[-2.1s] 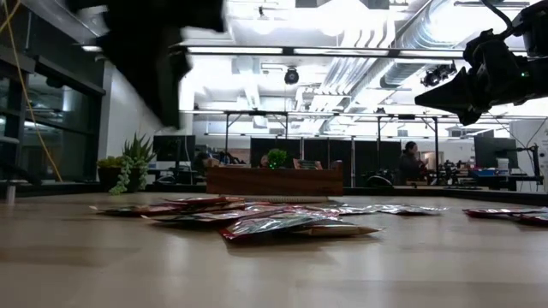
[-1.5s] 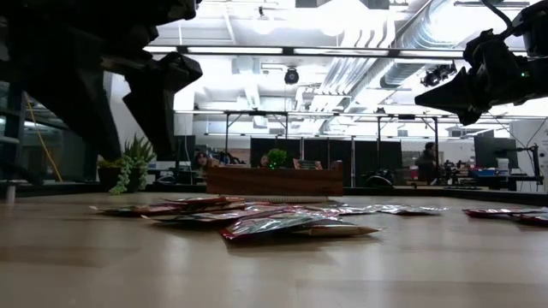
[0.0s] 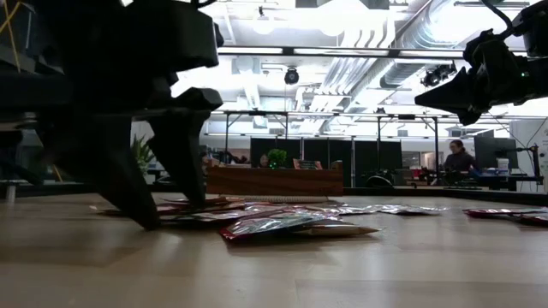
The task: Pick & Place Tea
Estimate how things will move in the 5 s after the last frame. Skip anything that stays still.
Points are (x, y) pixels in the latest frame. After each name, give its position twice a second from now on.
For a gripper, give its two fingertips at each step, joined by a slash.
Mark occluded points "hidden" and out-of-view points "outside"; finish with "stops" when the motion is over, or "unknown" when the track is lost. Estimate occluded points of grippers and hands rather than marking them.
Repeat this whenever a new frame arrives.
orange tea packet: (199, 218) (197, 218) (196, 216) (197, 192) (205, 153) (255, 110) (293, 103) (289, 169) stops
robot's left gripper: (198, 208)/(156, 232) (197, 221)/(170, 237) (181, 232)/(181, 232) (179, 173)/(179, 173) (199, 113)/(199, 113) (255, 75)/(255, 75) (289, 80)/(289, 80) (313, 107)/(313, 107) (300, 118)/(300, 118) (292, 117)/(292, 118) (291, 135)/(297, 151)

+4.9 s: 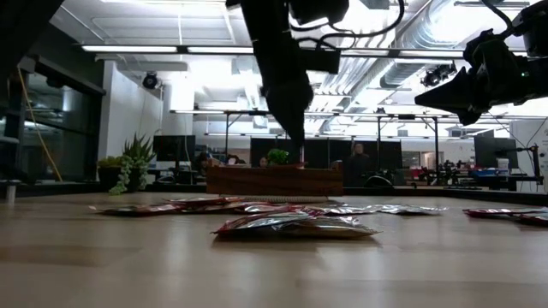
orange tea packet: (289, 169) (289, 169) (289, 169) (289, 169) (289, 167) (292, 141) (303, 103) (305, 114) (310, 132) (313, 135) (308, 146)
robot's left gripper: (295, 133)/(299, 145) (288, 138)/(298, 159) (280, 152)/(290, 174) (281, 151)/(290, 172) (281, 161)/(281, 163) (277, 136)/(277, 136) (298, 87)/(298, 87) (298, 103)/(298, 103) (308, 119)/(308, 119) (306, 123)/(306, 123) (300, 140)/(300, 140)

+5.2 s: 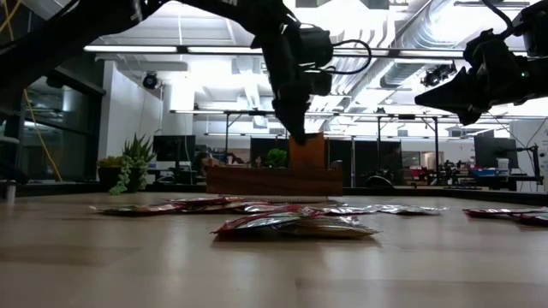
orange tea packet: (307, 153) (313, 152) (318, 153) (317, 162) (315, 172) stops
robot's left gripper: (301, 143)/(301, 143) (305, 141)/(305, 141) (310, 140)/(310, 140) (304, 142)/(307, 142) (289, 126)/(292, 123) (280, 108)/(285, 100) (250, 116)/(255, 108) (209, 145)/(216, 137) (181, 177)/(189, 171) (190, 174)/(192, 172) (190, 177)/(181, 178)

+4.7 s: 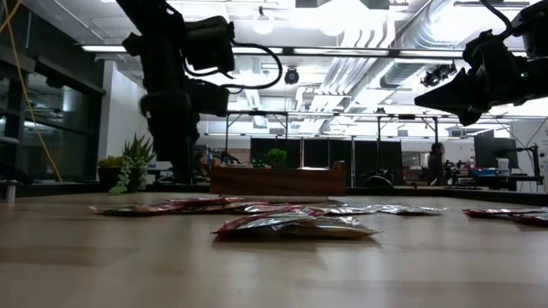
red tea packet: (199, 201) (199, 201) (201, 201) (205, 199) (216, 197) (216, 197) (223, 173) (254, 108) (271, 73) (271, 69) (271, 64)
robot's left gripper: (189, 178)/(186, 176) (189, 179)/(176, 181) (193, 191)/(178, 195) (198, 199)/(181, 202) (195, 212)/(186, 213) (191, 208)/(191, 208) (193, 180)/(193, 180) (242, 103)/(242, 103) (257, 77)/(257, 77) (259, 73)/(259, 73) (256, 71)/(256, 71)
robot's right gripper: (416, 101)/(416, 101) (416, 101)/(416, 101) (416, 101)/(416, 101) (416, 101)/(416, 101) (416, 101)/(416, 101) (416, 101)/(416, 101) (416, 101)/(416, 101) (416, 100)/(416, 101) (416, 100)/(416, 100) (414, 83)/(414, 83) (407, 59)/(407, 59)

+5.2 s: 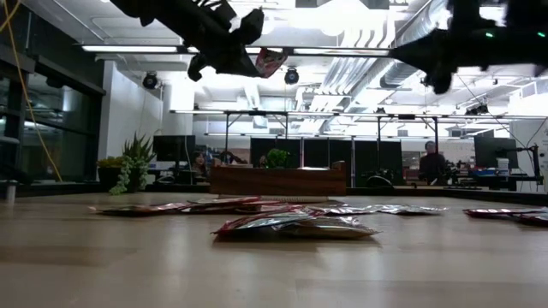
red tea packet: (271, 62) (282, 62) (286, 60) (286, 59) (285, 59) (285, 60) (285, 64) (283, 88) (280, 116) (278, 145) (277, 158)
robot's left gripper: (257, 72)/(257, 72) (268, 75)/(268, 75) (271, 71)/(271, 71) (271, 72)/(271, 72) (271, 72)/(271, 72) (271, 72)/(271, 72) (268, 83)/(275, 79) (230, 76)/(240, 71) (226, 75)/(235, 69) stops
robot's right gripper: (388, 53)/(388, 53) (317, 39)/(321, 51) (290, 39)/(296, 58) (290, 35)/(295, 49) (291, 42)/(294, 48) (294, 48)/(294, 48) (295, 50)/(295, 50) (304, 74)/(304, 74) (285, 98)/(285, 98) (280, 128)/(280, 128) (280, 151)/(280, 151)

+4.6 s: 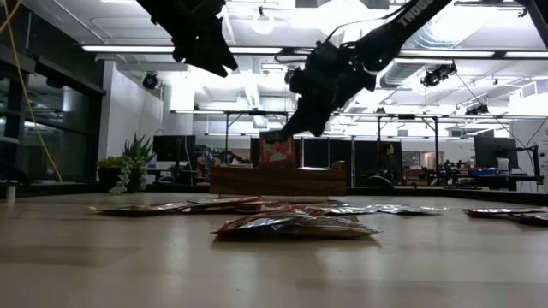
red tea packet: (277, 151) (277, 160) (276, 170) hidden hidden hidden hidden hidden hidden hidden hidden
robot's left gripper: (227, 75)/(236, 68) (227, 75)/(236, 68) (226, 75)/(236, 69) (226, 76)/(235, 69) (216, 89)/(226, 80) (195, 115)/(207, 104) (187, 132)/(192, 123) (201, 148)/(201, 148) (204, 165)/(204, 165) (217, 156)/(217, 156) (212, 194)/(212, 194)
robot's right gripper: (280, 133)/(280, 133) (280, 152)/(280, 152) (280, 152)/(281, 154) (279, 131)/(280, 137) (284, 73)/(284, 82) (303, 67)/(298, 80) (295, 83)/(290, 94) (284, 89)/(283, 100) (281, 86)/(284, 99) (276, 99)/(278, 112) (272, 99)/(274, 111)

